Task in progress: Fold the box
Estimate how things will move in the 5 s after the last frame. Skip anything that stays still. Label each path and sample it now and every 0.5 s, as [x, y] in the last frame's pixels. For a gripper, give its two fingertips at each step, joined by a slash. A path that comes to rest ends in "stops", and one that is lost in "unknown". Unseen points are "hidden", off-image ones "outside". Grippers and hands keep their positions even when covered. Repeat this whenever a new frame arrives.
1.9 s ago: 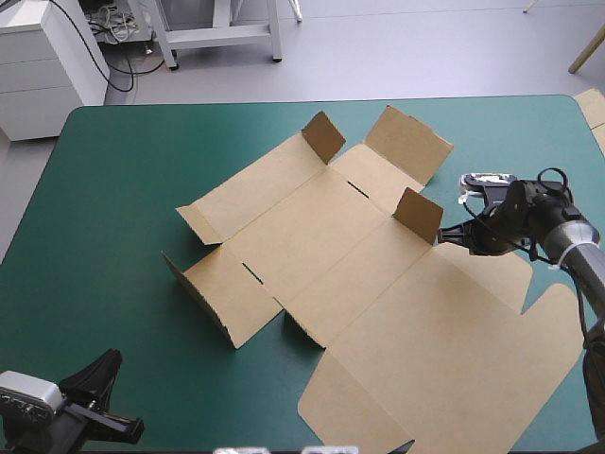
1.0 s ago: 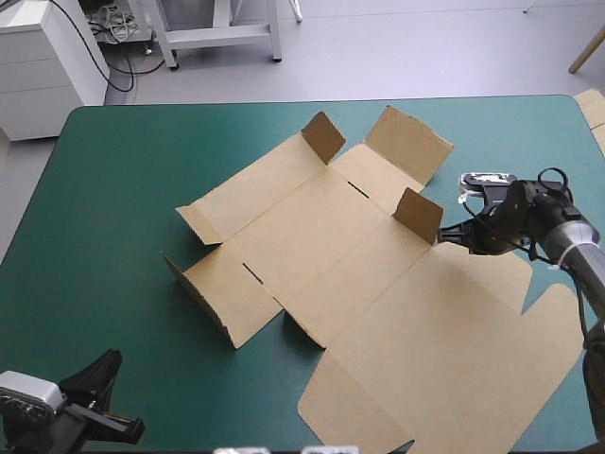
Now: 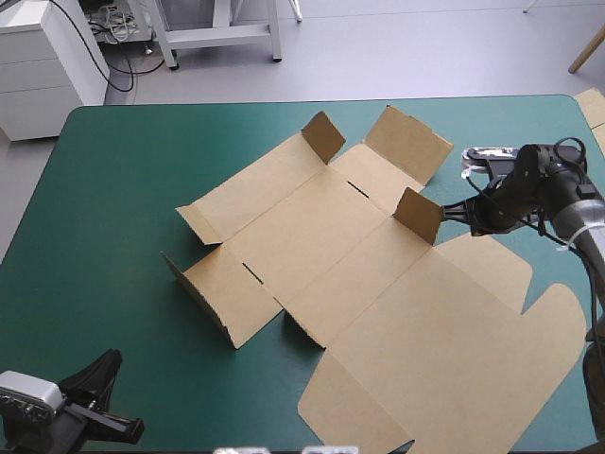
brown cardboard box: [376, 284] [376, 284] [376, 284] [376, 284] [376, 284] [376, 284] [376, 284] [376, 284] [378, 280] [345, 284] [328, 287]
right gripper: [461, 218]/[476, 219] [452, 210]/[469, 214] [444, 202]/[463, 209] [435, 194]/[455, 204] [414, 193]/[434, 198] [404, 202]/[426, 196] [403, 212]/[427, 198] [411, 215]/[423, 203] [415, 213]/[420, 208] [362, 208]/[364, 203] [327, 210]/[327, 204]

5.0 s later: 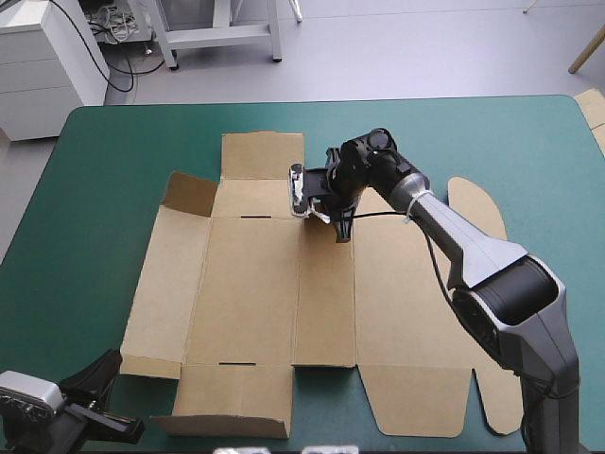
left gripper: [111, 350]/[119, 354] [111, 350]/[119, 354] [111, 350]/[119, 354] [113, 351]/[121, 354] [109, 349]/[126, 355] [90, 328]/[142, 339] [94, 247]/[149, 256] [90, 227]/[146, 235] [104, 247]/[136, 260] [123, 285]/[137, 280] [148, 328]/[167, 316]
right gripper: [327, 210]/[327, 204] [317, 214]/[318, 204] [307, 204]/[318, 187] [323, 170]/[348, 158] [387, 167]/[402, 163] [448, 223]/[456, 220] [479, 284]/[486, 281] [492, 328]/[499, 324] [486, 341]/[494, 337] stops

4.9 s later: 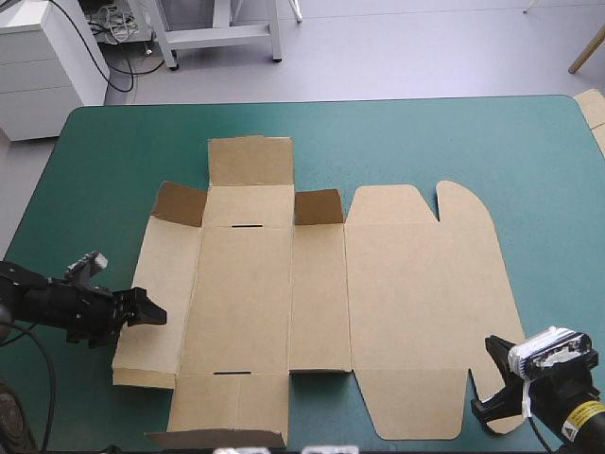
brown cardboard box: [321, 293] [322, 293] [323, 293] [325, 293] [327, 293] [328, 295] [322, 304] [316, 307] [314, 305] [329, 310] [334, 313]
left gripper: [147, 329]/[165, 317] [154, 323]/[174, 311] [161, 317]/[182, 305] [165, 313]/[183, 303] [167, 311]/[179, 304] [170, 300]/[178, 296] [182, 247]/[188, 249] [206, 209]/[210, 213] [242, 184]/[244, 191] [277, 199]/[278, 207] [287, 216]/[287, 225]
right gripper: [487, 340]/[494, 337] [487, 340]/[494, 337] [487, 340]/[494, 337] [487, 340]/[494, 337] [487, 340]/[494, 337] [487, 340]/[494, 337] [487, 340]/[494, 337] [487, 340]/[494, 337] [487, 340]/[494, 337] [487, 340]/[494, 337] [472, 348]/[508, 331]

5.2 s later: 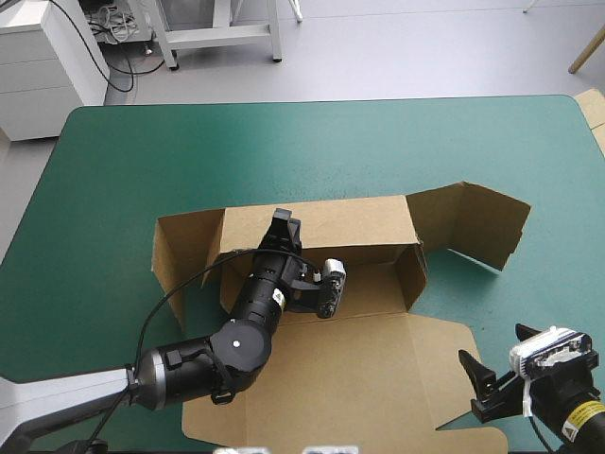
brown cardboard box: [336, 314] [336, 314] [336, 314] [336, 314] [338, 315] [336, 315] [329, 317] [323, 318] stops
right gripper: [461, 353]/[518, 326] [452, 258]/[510, 241] [446, 194]/[500, 185] [441, 150]/[490, 149] [436, 170]/[483, 170] [447, 176]/[492, 174] [451, 210]/[491, 207] [444, 244]/[478, 245] [403, 276]/[433, 286] [379, 285]/[417, 277] [383, 272]/[408, 266]

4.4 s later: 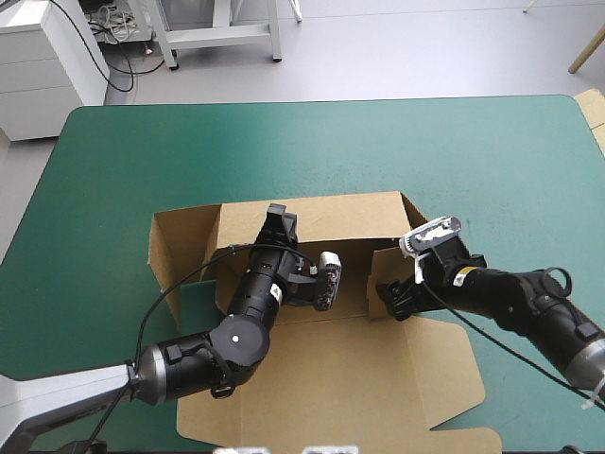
brown cardboard box: [321, 318] [320, 319] [318, 319] [317, 312] [324, 272] [328, 276] [330, 283] [330, 285] [325, 271] [320, 303] [323, 316]
left gripper: [285, 215]/[285, 223] [286, 209]/[285, 235] [287, 204]/[285, 246] [298, 203]/[293, 256] [304, 220]/[299, 271] [260, 212]/[266, 261] [141, 175]/[150, 172] [75, 212]/[62, 190] [73, 225]/[60, 203] [81, 222]/[66, 201] [85, 221]/[70, 201]
right gripper: [378, 288]/[419, 280] [382, 275]/[410, 269] [385, 262]/[402, 258] [384, 240]/[392, 237] [394, 190]/[402, 187] [394, 192]/[402, 189] [394, 196]/[402, 193] [394, 195]/[402, 192] [391, 175]/[398, 173] [393, 212]/[401, 211] [397, 234]/[405, 233]

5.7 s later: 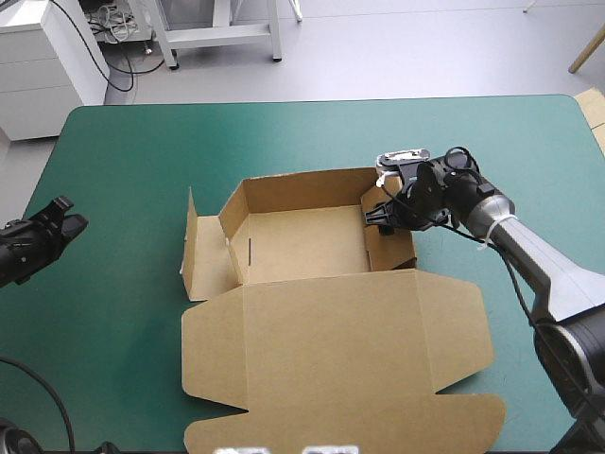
brown cardboard box: [338, 314] [338, 314] [338, 314] [338, 314] [338, 305] [337, 291] [337, 277] [339, 268] [299, 254] [295, 248] [321, 247]
left gripper: [86, 220]/[71, 201] [86, 220]/[71, 201] [86, 219]/[70, 200] [86, 218]/[69, 198] [88, 219]/[71, 200] [91, 221]/[75, 203] [94, 223]/[78, 207] [100, 225]/[91, 214] [111, 234]/[107, 226] [149, 231]/[147, 223] [183, 199]/[182, 191]
right gripper: [386, 232]/[402, 229] [388, 192]/[422, 187] [386, 190]/[426, 183] [379, 213]/[418, 203] [386, 208]/[418, 199] [398, 189]/[420, 183] [411, 169]/[423, 167] [422, 155]/[430, 154] [403, 144]/[410, 142] [391, 140]/[398, 138] [396, 139]/[404, 137]

